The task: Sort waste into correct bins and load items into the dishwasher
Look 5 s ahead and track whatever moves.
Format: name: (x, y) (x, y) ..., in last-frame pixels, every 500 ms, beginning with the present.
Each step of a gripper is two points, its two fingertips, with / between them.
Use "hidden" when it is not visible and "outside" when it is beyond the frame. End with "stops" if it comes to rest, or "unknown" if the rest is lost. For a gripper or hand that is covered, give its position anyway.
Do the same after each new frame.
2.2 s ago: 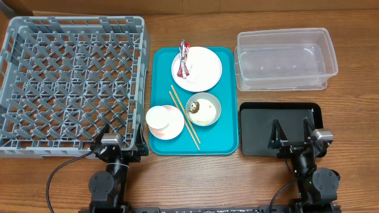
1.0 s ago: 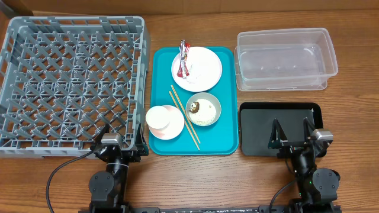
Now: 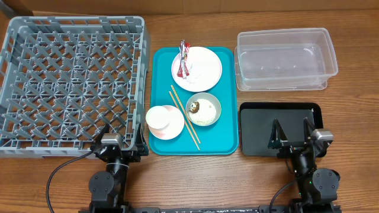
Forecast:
robot's left gripper: (109, 125)/(140, 125) (109, 125)/(140, 125) (109, 125)/(140, 125) (111, 127)/(140, 125) (108, 123)/(139, 120) (108, 121)/(139, 117) (111, 126)/(142, 122) (110, 125)/(141, 121) (95, 131)/(126, 122) (91, 132)/(123, 122) (91, 132)/(123, 122)
robot's right gripper: (276, 120)/(305, 119) (276, 120)/(305, 119) (276, 120)/(305, 119) (274, 120)/(303, 119) (277, 118)/(306, 118) (270, 101)/(299, 104) (261, 84)/(290, 87) (231, 66)/(261, 64) (198, 54)/(224, 50) (190, 69)/(211, 66) (198, 74)/(203, 73)

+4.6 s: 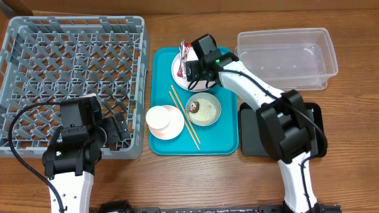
red foil wrapper: (184, 60) (184, 60) (185, 60) (185, 60) (185, 60) (185, 60) (185, 60) hidden (199, 58) (254, 46) (268, 50)
robot's right gripper: (191, 72)/(211, 70) (199, 73)/(202, 73) (230, 42)/(232, 43) (231, 31)/(250, 36) (181, 48)/(203, 48) (179, 66)/(194, 65) (180, 70)/(192, 69) (186, 72)/(187, 72) (196, 69)/(197, 69) (258, 47)/(258, 47) (266, 52)/(278, 59)

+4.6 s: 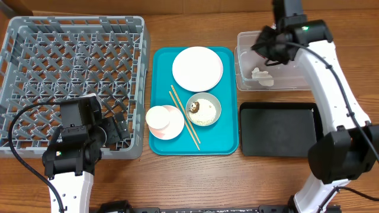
red foil wrapper: (268, 43) (268, 51) (269, 59) (269, 67) stops
grey bowl: (203, 109) (203, 109) (203, 109) (203, 109) (203, 109) (203, 109) (203, 109) (203, 109) hidden hidden (213, 111)
white rice: (203, 112) (203, 112) (203, 112) (203, 112) hidden hidden hidden hidden hidden hidden (214, 114)
robot's right gripper: (266, 51)/(267, 52) (270, 54)/(282, 62) (279, 81)/(293, 87) (249, 91)/(268, 93) (197, 111)/(215, 104) (190, 123)/(204, 115) (187, 131)/(196, 125) (193, 128)/(196, 126) (195, 129)/(200, 126) (198, 126)/(199, 126) (200, 112)/(200, 112)

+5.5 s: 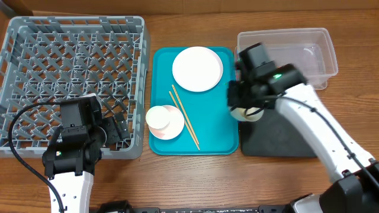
grey bowl: (246, 107) (260, 113) (270, 116) (275, 108) (275, 108) (275, 107) (274, 105) (273, 106) (270, 114) (266, 98) (265, 112)
white rice: (248, 110) (267, 119) (278, 130) stops
brown food scrap: hidden (264, 112) hidden (286, 124) stops
robot's right gripper: (232, 99)/(232, 99) (252, 103)/(252, 103) (271, 104)/(271, 104) (282, 95)/(282, 95) (283, 95)/(283, 95) (282, 97)/(282, 97) (282, 96)/(282, 96) (274, 96)/(274, 96) (272, 101)/(272, 101) (270, 92)/(270, 92) (263, 103)/(263, 103)

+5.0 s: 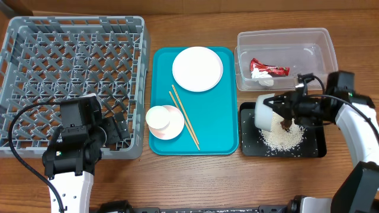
grey bowl: (265, 112) (253, 88) (217, 78) (209, 100) (201, 104) (203, 104) hidden hidden (203, 104) stops
white cup: (158, 118) (158, 118) (158, 118) (158, 118) (158, 118) (158, 118) (158, 118) (167, 118) (214, 63) (198, 70) (189, 76)
robot's left gripper: (91, 132)/(123, 122) (91, 132)/(123, 122) (91, 132)/(123, 122) (91, 132)/(123, 122) (91, 132)/(123, 122) (91, 132)/(123, 122) (91, 132)/(123, 122) (91, 132)/(123, 122) (116, 108)/(144, 103) (164, 77)/(179, 92) (178, 73)/(186, 99)
robot's right gripper: (263, 103)/(263, 103) (241, 84)/(241, 84) (200, 89)/(200, 88) (195, 104)/(196, 103) (192, 111)/(196, 110) (173, 102)/(181, 98) (164, 112)/(172, 109) (178, 116)/(178, 116) (224, 67)/(225, 67) (207, 75)/(207, 75) (197, 81)/(197, 81)

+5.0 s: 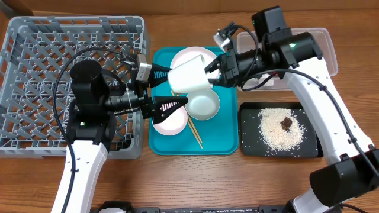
white cup: (189, 76) (184, 80) (184, 80) (182, 79) (170, 81) (120, 93) (85, 104) (85, 112) (89, 118) stops
robot's left gripper: (178, 73)/(186, 99) (180, 71)/(188, 99) (181, 72)/(187, 96) (182, 75)/(186, 93) (166, 78)/(176, 88) (112, 105)/(128, 102) (77, 119)/(95, 111) (78, 125)/(95, 116) (74, 124)/(101, 110) (99, 87)/(127, 79) (155, 103)/(183, 109)
robot's right gripper: (197, 81)/(197, 81) (192, 86)/(192, 86) (192, 86)/(192, 86) (190, 87)/(191, 88) (205, 79)/(209, 81) (265, 75)/(273, 77) (297, 80)/(306, 83) (298, 82)/(306, 85) (298, 84)/(306, 87) (298, 85)/(306, 89) (296, 86)/(308, 90)

